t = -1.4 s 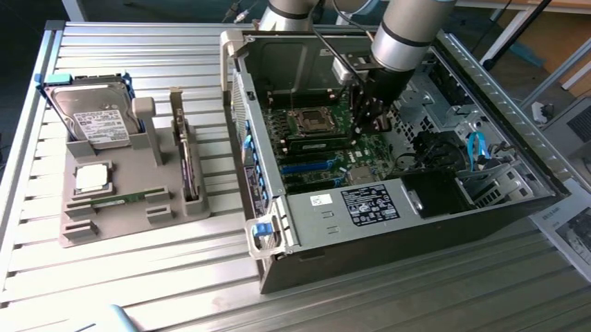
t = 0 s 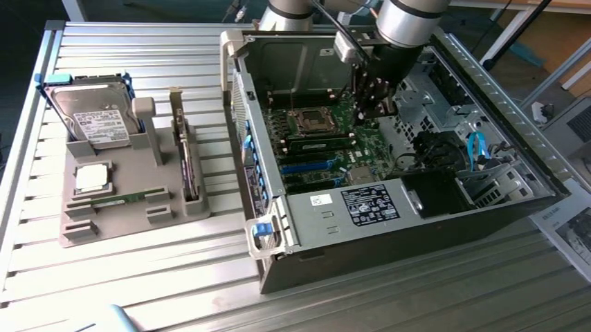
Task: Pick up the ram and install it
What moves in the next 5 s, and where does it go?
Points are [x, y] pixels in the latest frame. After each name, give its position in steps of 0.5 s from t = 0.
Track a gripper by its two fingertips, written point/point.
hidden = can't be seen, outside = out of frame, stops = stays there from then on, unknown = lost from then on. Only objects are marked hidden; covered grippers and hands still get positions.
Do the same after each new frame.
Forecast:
black robot gripper: [356, 123]/[360, 123] [343, 127]/[347, 127] [329, 131]/[333, 131] [323, 135]/[327, 135] [321, 138]/[325, 138] [321, 139]/[324, 139] [320, 140]/[324, 140] [320, 141]/[324, 141] [320, 141]/[324, 141] [323, 136]/[327, 136] [328, 126]/[332, 126]

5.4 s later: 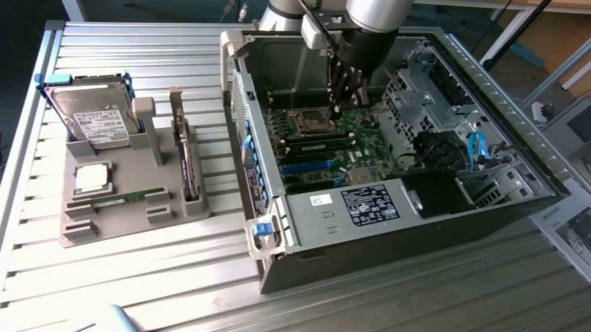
black robot gripper: [332, 119]/[336, 119] [340, 118]/[344, 118] [347, 117]/[351, 117] [355, 116]/[358, 116] [362, 115]/[366, 115] [367, 115]/[371, 115] [368, 116]/[371, 116] [367, 116]/[370, 116] stops

